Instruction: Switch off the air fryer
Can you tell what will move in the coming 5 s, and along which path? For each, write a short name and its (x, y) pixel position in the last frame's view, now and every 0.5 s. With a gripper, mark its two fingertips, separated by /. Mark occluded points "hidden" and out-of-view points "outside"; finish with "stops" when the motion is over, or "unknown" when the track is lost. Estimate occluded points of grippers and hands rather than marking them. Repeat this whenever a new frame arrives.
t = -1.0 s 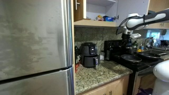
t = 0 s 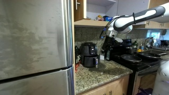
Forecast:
gripper: (106, 52)/(103, 53) (104, 55)/(100, 57) (100, 57)/(95, 58) (97, 53)/(92, 53) (96, 56)/(91, 55) (95, 55)/(90, 55) (94, 55)/(89, 54) (93, 54)/(88, 54) (92, 54)/(87, 54) (92, 54)/(87, 53) (92, 52)/(86, 51)

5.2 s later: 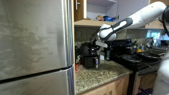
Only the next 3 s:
gripper: (94, 52)/(88, 50) (99, 49)/(93, 48) (96, 53)/(91, 52) (95, 54)/(89, 53) (92, 54)/(87, 52) (92, 54)/(87, 53) (95, 52)/(89, 51)

